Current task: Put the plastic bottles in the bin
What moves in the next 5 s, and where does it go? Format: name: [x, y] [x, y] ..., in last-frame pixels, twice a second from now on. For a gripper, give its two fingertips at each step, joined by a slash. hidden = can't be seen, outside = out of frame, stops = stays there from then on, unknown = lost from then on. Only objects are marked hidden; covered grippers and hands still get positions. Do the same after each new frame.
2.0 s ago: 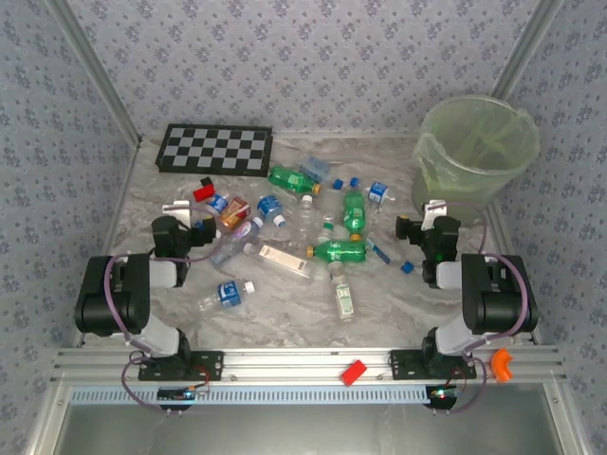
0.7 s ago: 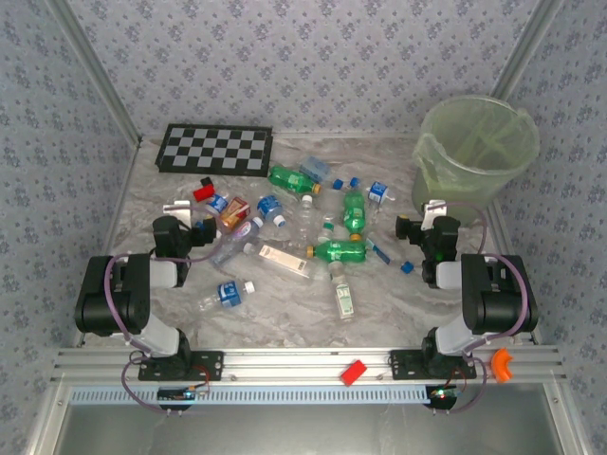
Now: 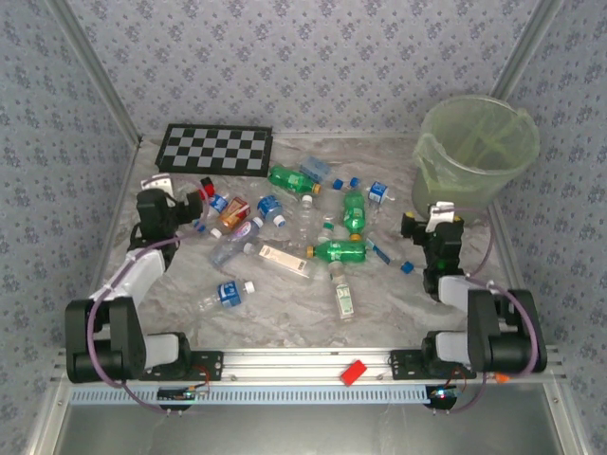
clear bottle with white cap: [303, 222] [303, 222] [303, 222] [303, 222] [303, 222] [303, 222] [303, 222] [303, 222] [301, 220] [308, 201] [348, 163]
robot's left gripper: [156, 202]/[190, 195] [141, 204]/[171, 183] [185, 210]/[217, 195] [193, 225]/[227, 214] [189, 237]/[223, 227] [185, 252]/[219, 241] [182, 255]/[215, 242] [183, 256]/[216, 243] [183, 253]/[217, 241] [183, 250]/[217, 237] [185, 232]/[220, 223]
robot's right gripper: [412, 213]/[446, 216] [441, 212]/[470, 231] [409, 222]/[438, 237] [347, 219]/[383, 217] [297, 216]/[333, 207] [273, 235]/[303, 225] [290, 224]/[313, 221] [292, 220]/[313, 221] [291, 219]/[313, 221] [296, 213]/[316, 214] [334, 156]/[355, 163]

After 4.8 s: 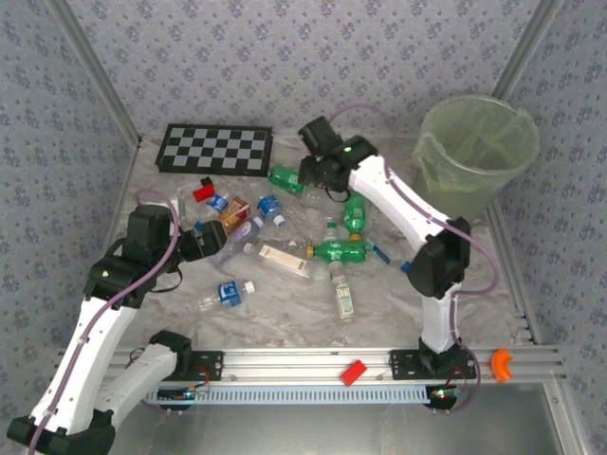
clear bottle with white cap: [316, 182] [397, 136] [456, 133] [470, 135] [469, 138] hidden hidden hidden hidden hidden hidden
robot's left gripper: [183, 241]/[218, 231] [191, 222]/[225, 215] [196, 215]/[229, 209] [196, 212]/[229, 206] [196, 212]/[230, 205] [200, 215]/[232, 207] [204, 221]/[237, 210] [205, 225]/[237, 214] [208, 229]/[241, 219] stops
robot's right gripper: [309, 178]/[330, 182] [390, 127]/[410, 140] [471, 118]/[486, 138] [473, 123]/[486, 143] [470, 117]/[490, 149] [452, 114]/[479, 144] [367, 131]/[406, 136] [331, 178]/[362, 171] [331, 233]/[358, 224] [327, 257]/[351, 239] [330, 259]/[347, 241]

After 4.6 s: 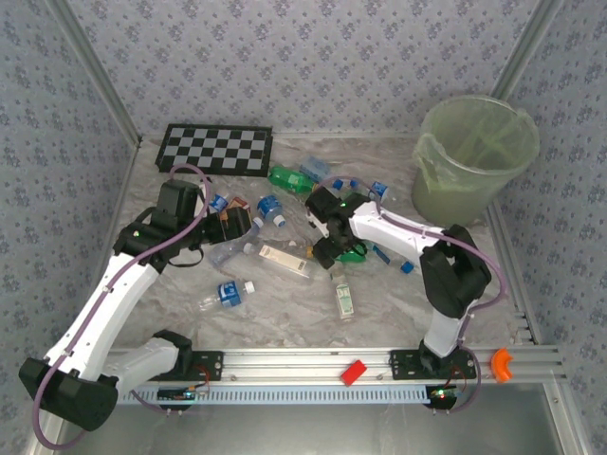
green bottle with yellow cap: [338, 251] [338, 244] [339, 238] [354, 214] [379, 179] [424, 154] [475, 131] hidden hidden hidden hidden
robot's left gripper: [212, 230]/[244, 221] [210, 231]/[242, 222] [209, 232]/[241, 223] [210, 231]/[243, 222] [223, 217]/[255, 209] [247, 203]/[277, 202] [250, 204]/[279, 204] [249, 204]/[279, 204] [246, 205]/[276, 205] [241, 204]/[273, 203] [219, 205]/[254, 201]
robot's right gripper: [328, 259]/[350, 241] [329, 258]/[346, 239] [331, 250]/[343, 235] [332, 226]/[345, 211] [364, 183]/[384, 175] [435, 143]/[458, 146] [490, 120]/[512, 131] [479, 119]/[499, 129] [459, 121]/[494, 138] [456, 117]/[493, 134] [403, 127]/[444, 135]

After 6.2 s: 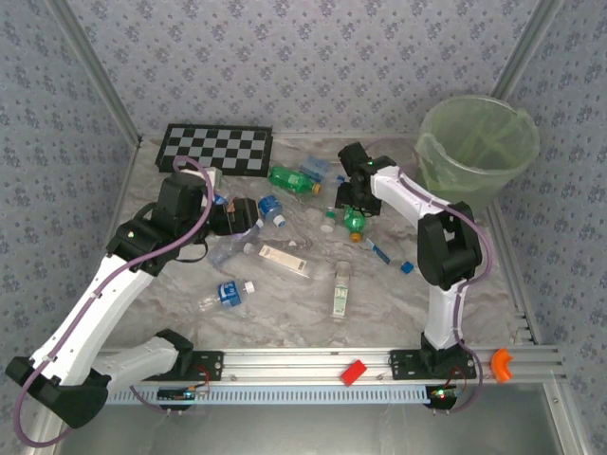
green bottle with yellow cap: [354, 214] [354, 214] [353, 211] [355, 197] [361, 181] [375, 176] [404, 173] [449, 165] [494, 156] [518, 145] [509, 140]
robot's left gripper: [215, 212]/[251, 208] [216, 213]/[251, 209] [216, 213]/[251, 209] [222, 212]/[257, 207] [230, 209]/[264, 205] [241, 205]/[273, 201] [251, 195]/[282, 191] [251, 195]/[282, 191] [250, 194]/[281, 191] [244, 195]/[276, 192] [238, 197]/[271, 193]
robot's right gripper: [346, 205]/[368, 210] [344, 215]/[366, 219] [344, 216]/[364, 220] [345, 198]/[364, 202] [352, 181]/[372, 186] [365, 175]/[385, 181] [390, 173]/[411, 182] [420, 159]/[442, 169] [480, 150]/[501, 166] [515, 143]/[531, 162] [513, 127]/[524, 147]

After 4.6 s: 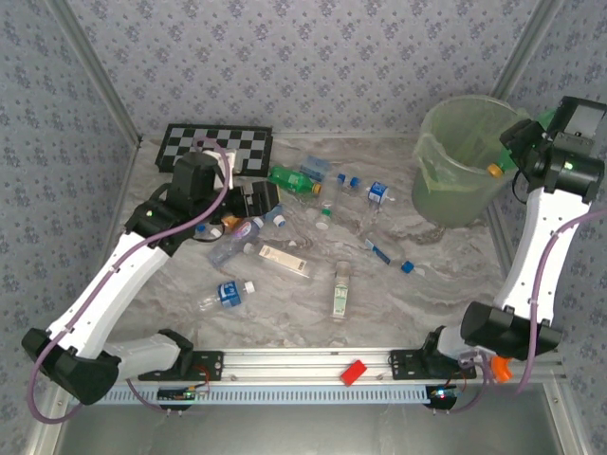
green bottle with yellow cap: [522, 143] [499, 146] [471, 163] hidden hidden hidden hidden hidden hidden hidden hidden
robot's left gripper: [242, 195]/[274, 192] [238, 197]/[270, 193] [241, 199]/[273, 195] [249, 202]/[280, 199] [258, 207]/[290, 206] [251, 209]/[285, 202] [230, 230]/[264, 218] [207, 282]/[234, 259] [210, 312]/[221, 281] [215, 315]/[224, 285] [215, 301]/[221, 280]
robot's right gripper: [516, 138]/[530, 157] [510, 125]/[524, 150] [509, 121]/[533, 156] [467, 154]/[500, 182] [424, 193]/[464, 209] [387, 186]/[428, 191] [382, 185]/[419, 191] [368, 177]/[403, 179] [359, 173]/[395, 172] [362, 177]/[399, 175] [365, 180]/[402, 178]

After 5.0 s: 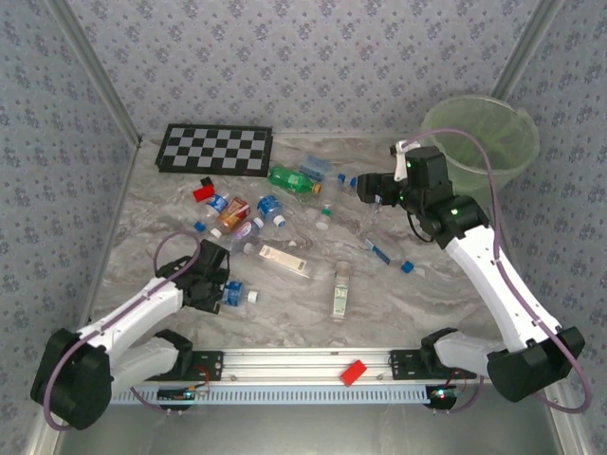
blue-label bottle with white cap: [228, 293] [238, 253] [249, 213] [256, 197] [260, 196] [263, 194] [318, 163] [424, 123] [474, 117] hidden hidden
robot's left gripper: [215, 301]/[221, 280] [211, 269]/[217, 250] [232, 211]/[240, 193] [248, 197]/[257, 181] [250, 197]/[260, 181] [250, 197]/[260, 179] [238, 185]/[257, 158] [231, 188]/[254, 164] [246, 180]/[271, 159] [245, 186]/[270, 166] [242, 186]/[267, 165]
robot's right gripper: [365, 180]/[402, 178] [358, 181]/[393, 179] [314, 189]/[335, 184] [280, 220]/[293, 214] [279, 219]/[293, 212] [279, 218]/[285, 215] [315, 192]/[322, 190] [435, 150]/[443, 153] [466, 149]/[474, 155] [467, 148]/[476, 154] [450, 143]/[477, 161]

